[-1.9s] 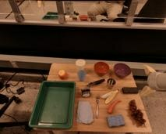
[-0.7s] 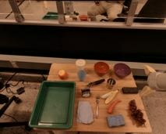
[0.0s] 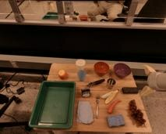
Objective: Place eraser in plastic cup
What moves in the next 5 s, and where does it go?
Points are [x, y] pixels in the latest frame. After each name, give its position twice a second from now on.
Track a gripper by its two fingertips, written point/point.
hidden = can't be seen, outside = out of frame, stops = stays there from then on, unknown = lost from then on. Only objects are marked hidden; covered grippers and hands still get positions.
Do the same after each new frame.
robot's right gripper: [141, 91]/[142, 66] [141, 91]/[142, 66] [141, 91]/[142, 66] [140, 91]/[140, 66] [138, 91]/[136, 67] [134, 92]/[133, 69] [129, 91]/[129, 70] [128, 93]/[127, 73] [128, 94]/[127, 75] stops

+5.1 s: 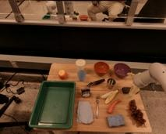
black eraser: [130, 90] [130, 90] [130, 90] [130, 90] [130, 90] [130, 90] [130, 90] [129, 90] [131, 89] [135, 81] [127, 78]
robot's right gripper: [128, 94]/[126, 75] [129, 98]/[129, 80] [132, 97]/[131, 79] [133, 95]/[130, 77] [133, 96]/[130, 78] [132, 95]/[130, 80] [131, 91]/[130, 85] [131, 88]/[131, 87] [132, 87]/[132, 86] [137, 79]/[137, 78] [128, 76]/[128, 75]

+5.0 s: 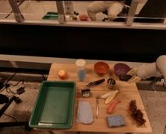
black eraser: [127, 78] [121, 76] [117, 75] [112, 74] [109, 74] [106, 73] [94, 70] [89, 69] [86, 68] [86, 68] [83, 68]
robot's right gripper: [128, 76]/[128, 75] [121, 74]/[121, 73] [112, 72]/[112, 71] [108, 72]/[108, 71] [108, 72]/[108, 71] [107, 71]/[107, 70] [93, 67]/[93, 66] [87, 65]/[87, 64] [86, 66]/[85, 65] [86, 66]/[85, 65] [82, 66]/[82, 65]

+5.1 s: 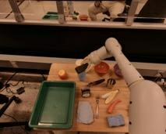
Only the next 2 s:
black eraser: [82, 68] [80, 70] [79, 71] [80, 71] [80, 72]
robot's right gripper: [82, 66]/[81, 65] [80, 68]/[79, 67] [78, 69]/[78, 68] [79, 69]/[79, 68] [80, 70]/[79, 69]

